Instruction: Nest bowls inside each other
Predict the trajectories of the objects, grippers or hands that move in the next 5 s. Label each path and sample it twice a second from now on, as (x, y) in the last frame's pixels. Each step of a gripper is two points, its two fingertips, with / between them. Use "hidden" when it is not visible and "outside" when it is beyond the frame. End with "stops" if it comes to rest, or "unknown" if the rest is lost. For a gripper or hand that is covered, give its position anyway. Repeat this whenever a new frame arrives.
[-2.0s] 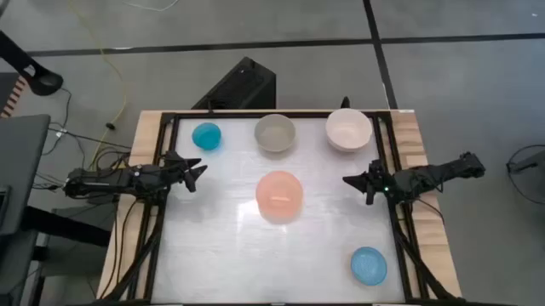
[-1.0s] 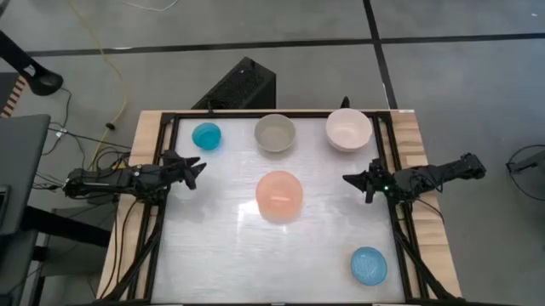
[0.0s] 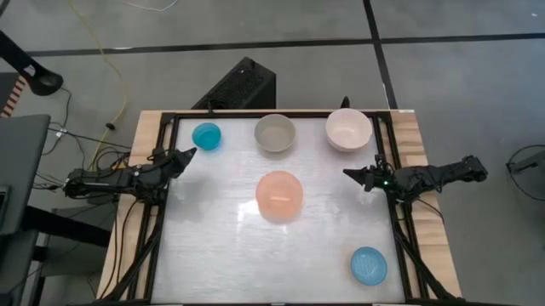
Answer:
peach translucent bowl: (279, 195) (279, 195) (279, 195) (279, 195) (280, 194) (281, 193) (302, 166) (324, 139) (345, 112) (348, 122) (349, 128)
robot's left gripper: (194, 151)/(197, 148) (200, 144)/(198, 147) (225, 140)/(228, 145) (229, 131)/(232, 137) (229, 130)/(231, 136) (229, 131)/(232, 137) stops
robot's right gripper: (344, 170)/(344, 170) (361, 146)/(361, 146) (341, 140)/(342, 135) (289, 199)/(288, 192) (285, 222)/(283, 215) (285, 217)/(283, 210) (267, 199)/(267, 198) (286, 141)/(286, 141) (322, 124)/(322, 124) (329, 129)/(329, 129) (328, 135)/(329, 134)

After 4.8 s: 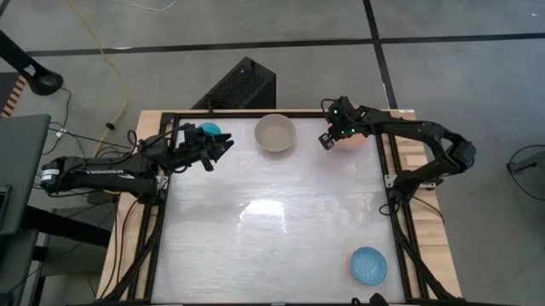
gray bowl: (275, 133) (275, 133) (275, 133) (275, 133) (275, 133) (278, 131) (299, 119) (316, 117) (327, 122) (339, 126) (343, 128)
robot's right gripper: (328, 133)/(328, 133) (326, 138)/(332, 134) (318, 137)/(326, 130) (285, 153)/(288, 145) (270, 158)/(272, 148) (272, 153)/(272, 152) (275, 126)/(275, 126) (308, 125)/(308, 125) (324, 130)/(324, 130) (322, 136)/(322, 136) (325, 137)/(331, 132)

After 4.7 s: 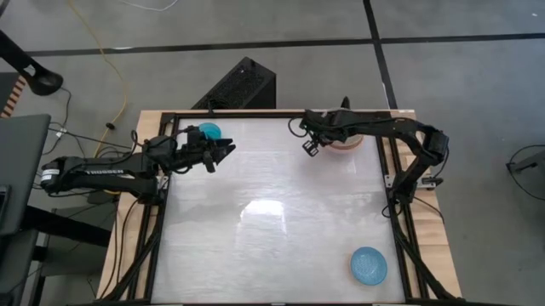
light blue patterned bowl: (369, 266) (369, 266) (369, 266) (369, 266) (369, 266) (369, 266) (372, 265) (368, 229) (356, 171) (351, 150) (349, 140)
robot's left gripper: (233, 140)/(235, 145) (233, 142)/(236, 147) (222, 147)/(228, 151) (218, 141)/(225, 144) (215, 137)/(223, 140) (219, 134)/(227, 136) (218, 133)/(226, 135) (212, 143)/(220, 146) stops
robot's right gripper: (324, 137)/(325, 136) (323, 142)/(332, 135) (339, 190)/(343, 182) (366, 258)/(366, 246) (373, 297)/(374, 285) (370, 294)/(373, 282) (368, 287)/(369, 284) (349, 257)/(349, 257) (339, 184)/(339, 184) (336, 133)/(336, 133) (333, 136)/(333, 136)

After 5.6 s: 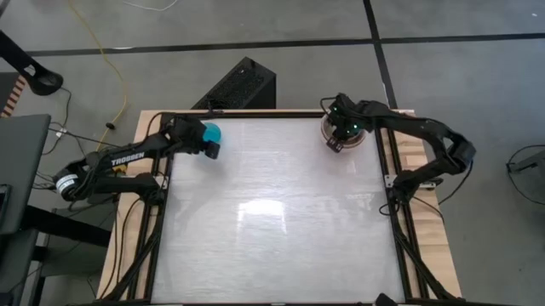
small teal bowl: (206, 136) (208, 135) (235, 137) (259, 157) (270, 184) (277, 192) (280, 193) (284, 194) (279, 211) (261, 253) (261, 255)
robot's left gripper: (208, 143)/(216, 146) (211, 149)/(218, 152) (247, 142)/(247, 142) (256, 173)/(256, 173) (261, 198)/(261, 198) (266, 202)/(266, 202) (269, 202)/(269, 202) (292, 164)/(291, 169) (286, 142)/(285, 148) (269, 146)/(269, 152) (255, 165)/(255, 170)
robot's right gripper: (335, 136)/(338, 133) (333, 127)/(339, 122) (344, 137)/(347, 132) (325, 166)/(325, 159) (295, 185)/(293, 177) (292, 192)/(288, 184) (297, 206)/(296, 203) (298, 209)/(298, 209) (296, 179)/(296, 179) (302, 199)/(302, 199) (290, 232)/(288, 228)

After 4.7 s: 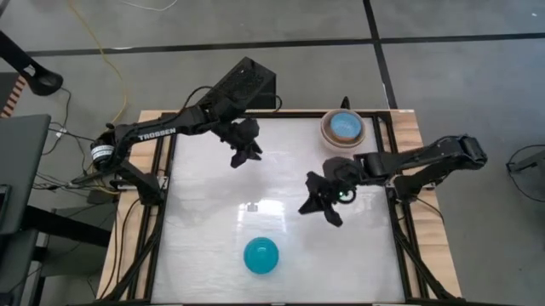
small teal bowl: (261, 255) (261, 255) (261, 255) (269, 253) (279, 251) (282, 250) (282, 250) (284, 248) (283, 242) (284, 208) (320, 152)
robot's left gripper: (262, 153)/(262, 158) (251, 163)/(251, 168) (246, 145)/(247, 149) (246, 145)/(248, 149) (246, 145)/(248, 149) (246, 145)/(248, 149) (246, 145)/(248, 149) (246, 145)/(248, 149) (246, 144)/(248, 148) (248, 141)/(250, 145) (251, 137)/(253, 141)
robot's right gripper: (302, 213)/(302, 213) (288, 252)/(284, 245) (279, 269)/(274, 261) (285, 266)/(280, 259) (285, 263)/(281, 257) (283, 260)/(278, 253) (292, 273)/(286, 266) (294, 271)/(289, 263) (292, 261)/(291, 257) (281, 232)/(281, 232) (304, 156)/(304, 156)

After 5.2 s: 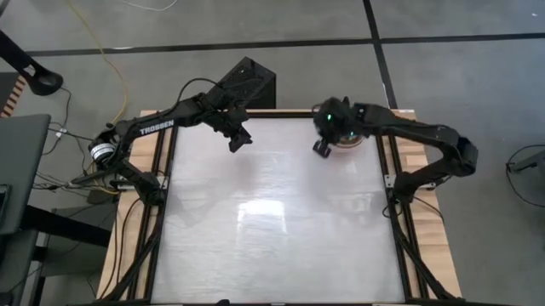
robot's left gripper: (251, 137)/(253, 142) (253, 141)/(254, 145) (253, 141)/(254, 145) (253, 141)/(254, 145) (255, 140)/(256, 144) (243, 117)/(244, 122) (212, 127)/(213, 133) (182, 137)/(184, 142) (169, 141)/(171, 145) (194, 151)/(195, 155) (204, 158)/(205, 162)
robot's right gripper: (317, 135)/(317, 135) (330, 124)/(330, 124) (332, 133)/(332, 133) (334, 133)/(337, 131) (326, 124)/(334, 117) (355, 136)/(358, 130) (383, 146)/(384, 142) (387, 155)/(387, 150) (385, 158)/(385, 152) stops

